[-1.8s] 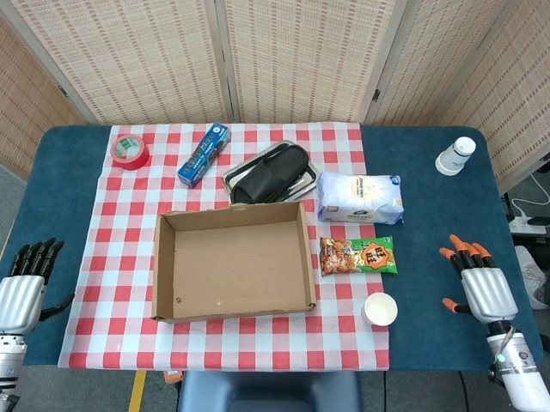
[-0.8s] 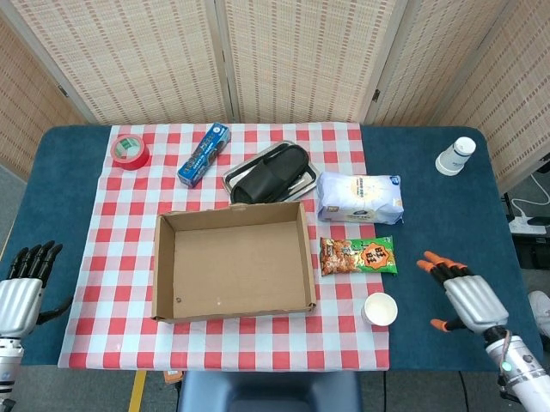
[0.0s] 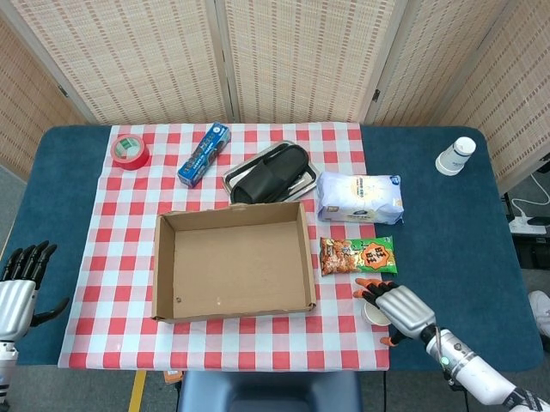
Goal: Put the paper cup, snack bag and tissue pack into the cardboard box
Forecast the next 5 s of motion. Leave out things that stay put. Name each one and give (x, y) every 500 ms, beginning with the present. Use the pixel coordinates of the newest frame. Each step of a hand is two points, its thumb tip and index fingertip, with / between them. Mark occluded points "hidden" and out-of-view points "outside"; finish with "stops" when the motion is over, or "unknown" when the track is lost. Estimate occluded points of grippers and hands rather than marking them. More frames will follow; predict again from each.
white paper cup: (379, 310) (378, 311) (377, 309) (381, 291) (329, 266) (269, 251) (239, 275) (223, 276) (217, 270) (221, 274) (230, 281)
right robot hand: (381, 340)/(353, 294) (378, 333)/(360, 299) (376, 328)/(363, 298) (379, 307)/(367, 277) (327, 282)/(313, 251) (274, 260)/(253, 224) (288, 257)/(255, 199) (369, 268)/(342, 210) (389, 282)/(374, 228) (372, 280)/(355, 227) (362, 277)/(346, 229)

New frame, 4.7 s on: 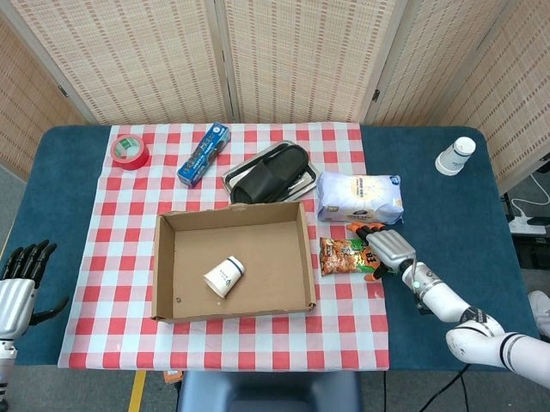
white paper cup: (223, 276) (234, 284) (231, 282) (223, 276) (221, 274) (227, 279) (232, 284) (225, 278) (197, 274) (195, 274) (201, 274)
green and orange snack bag: (357, 256) (357, 256) (359, 259) (364, 258) (363, 245) (311, 215) (252, 257) (260, 262) (254, 265) stops
right robot hand: (364, 278)/(346, 227) (361, 276)/(346, 231) (363, 275)/(351, 243) (366, 267)/(358, 243) (368, 253)/(360, 230) (318, 228)/(308, 196) (261, 261)/(240, 228) (266, 261)/(232, 198) (285, 245)/(257, 185) (342, 224)/(322, 167) (376, 215)/(361, 161)

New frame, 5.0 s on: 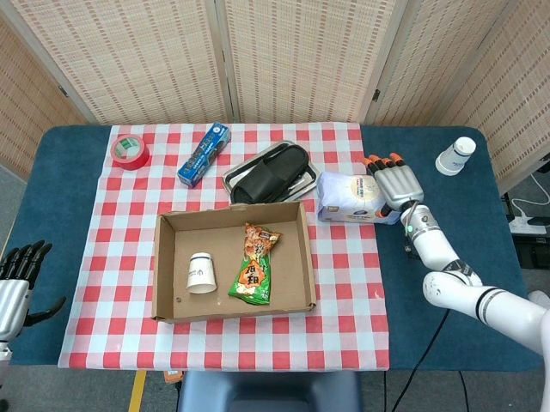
white paper cup: (201, 274) (217, 270) (217, 270) (217, 270) (217, 270) (217, 270) hidden (214, 271) stops
pale lavender tissue pack: (360, 198) (360, 198) (359, 198) (357, 191) (319, 186) (264, 222) (241, 253) (244, 259) (252, 260) stops
left robot hand: (65, 297)/(52, 244) (64, 297)/(51, 244) (62, 295)/(47, 242) (63, 296)/(49, 242) (63, 297)/(49, 243) (63, 298)/(49, 244) (58, 297)/(42, 244) stops
right robot hand: (376, 215)/(361, 161) (369, 216)/(354, 165) (362, 217)/(349, 169) (357, 208)/(349, 169) (324, 206)/(311, 160) (281, 242)/(255, 195) (259, 271)/(228, 228) (255, 276)/(219, 226) (268, 255)/(233, 199) (359, 233)/(346, 169) (444, 259)/(444, 198)

